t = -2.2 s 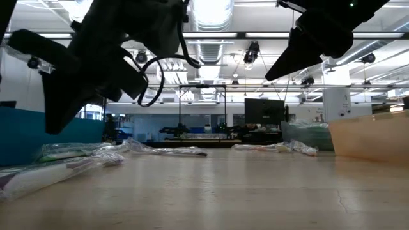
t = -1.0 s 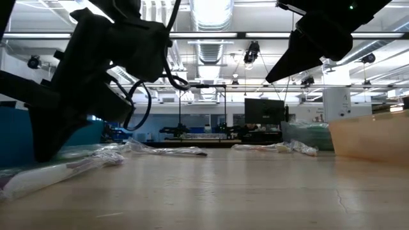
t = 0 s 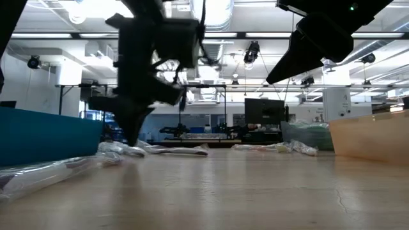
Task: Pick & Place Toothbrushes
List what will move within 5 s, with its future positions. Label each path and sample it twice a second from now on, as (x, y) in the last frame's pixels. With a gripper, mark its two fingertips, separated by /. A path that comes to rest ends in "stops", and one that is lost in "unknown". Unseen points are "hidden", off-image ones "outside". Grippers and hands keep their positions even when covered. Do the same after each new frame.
robot's left gripper: (129, 145)/(128, 145) (176, 83)/(176, 83) (186, 26)/(186, 26) outside outside outside outside (130, 6)/(130, 5) (117, 22)/(116, 21) (140, 48)/(138, 47) (133, 88)/(115, 92)
robot's right gripper: (268, 82)/(270, 79) (268, 83)/(270, 80) (269, 83)/(270, 80) (268, 83)/(270, 79) (259, 73)/(263, 72) (239, 56)/(244, 61) (214, 40)/(219, 49) (210, 49)/(216, 59) (211, 52)/(216, 60) (224, 73)/(228, 78) (226, 76)/(231, 81)

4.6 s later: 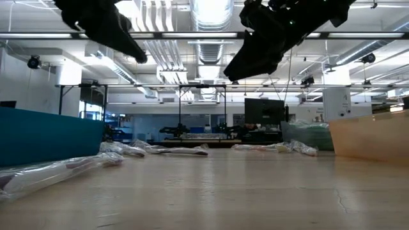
wrapped purple and white toothbrush: (59, 172) (59, 172) (59, 172) (59, 172) (79, 168) (143, 145) (204, 107) (228, 75) (251, 44) (261, 34) (262, 41)
robot's left gripper: (144, 55)/(141, 55) (130, 92)/(109, 97) (114, 131)/(82, 140) (91, 165)/(56, 173) (78, 167)/(74, 168) (141, 137)/(138, 139) (208, 79)/(206, 82) (232, 40)/(230, 43) (244, 15)/(242, 18) stops
robot's right gripper: (225, 74)/(229, 80) (226, 76)/(231, 81) (228, 77)/(232, 83) (229, 78)/(232, 83) (247, 96)/(249, 100) (285, 108)/(281, 117) (281, 63)/(271, 84) (261, 27)/(254, 52) (247, 20)/(243, 50) (241, 25)/(239, 46) (241, 35)/(240, 38)

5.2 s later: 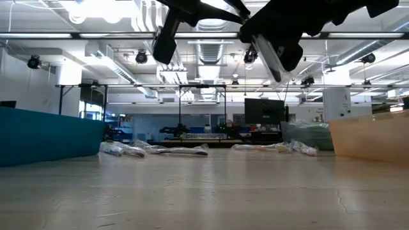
wrapped purple and white toothbrush: (262, 44) (263, 45) (262, 44) (263, 44) (263, 43) (260, 43) (256, 37) (252, 29) (275, 27) (339, 33) (377, 60)
robot's left gripper: (244, 16)/(242, 20) (254, 6)/(245, 28) (253, 1)/(246, 26) outside outside outside outside outside outside stops
robot's right gripper: (241, 35)/(240, 38) (241, 37)/(241, 39) (242, 37)/(242, 39) (241, 36)/(241, 38) (241, 37)/(241, 39) (241, 36)/(241, 38) (231, 47)/(231, 49) (215, 35)/(216, 37) (269, 37)/(270, 37) (335, 45)/(336, 45) (381, 70)/(383, 70)

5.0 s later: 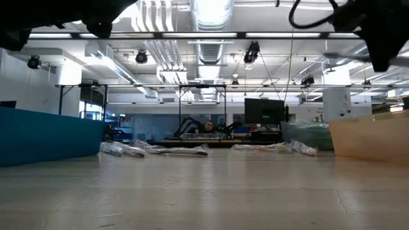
wrapped purple and white toothbrush: (377, 60) (395, 94) hidden hidden hidden hidden hidden hidden hidden hidden hidden
robot's right gripper: (381, 70)/(383, 70) (407, 104)/(408, 104) outside outside outside outside (359, 93)/(368, 98) (307, 92)/(315, 96) (292, 116)/(302, 118) (297, 139)/(310, 139) (305, 156)/(315, 154)

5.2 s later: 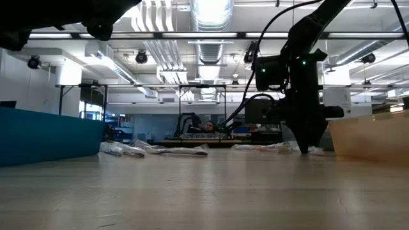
wrapped orange and white toothbrush: (304, 148) (303, 148) (302, 148) (283, 125) (271, 89) (261, 52) (252, 15) (253, 7) (255, 7) stops
robot's left gripper: outside outside outside outside outside outside (142, 9)/(139, 3) (180, 6)/outside outside outside outside
robot's right gripper: (305, 154)/(312, 153) (308, 153)/(309, 153) (307, 153)/(308, 152) (291, 131)/(292, 131) (257, 84)/(257, 84) (248, 47)/(248, 48) (240, 5)/(240, 6) outside stops

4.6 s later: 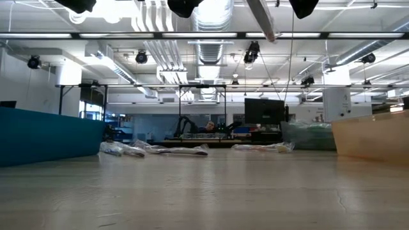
wrapped orange and white toothbrush: (256, 8) (257, 10) (255, 12) (254, 14) (225, 18) (155, 26) (87, 39) (46, 65) (14, 93) (7, 112) (9, 112)
robot's left gripper: outside outside outside outside outside (172, 18)/(173, 15) (94, 37)/(96, 35) (40, 64)/(42, 64) (3, 98)/(6, 98) outside outside
robot's right gripper: outside outside outside (252, 2)/(252, 14) (276, 13)/(275, 30) (281, 38)/(282, 51) stops

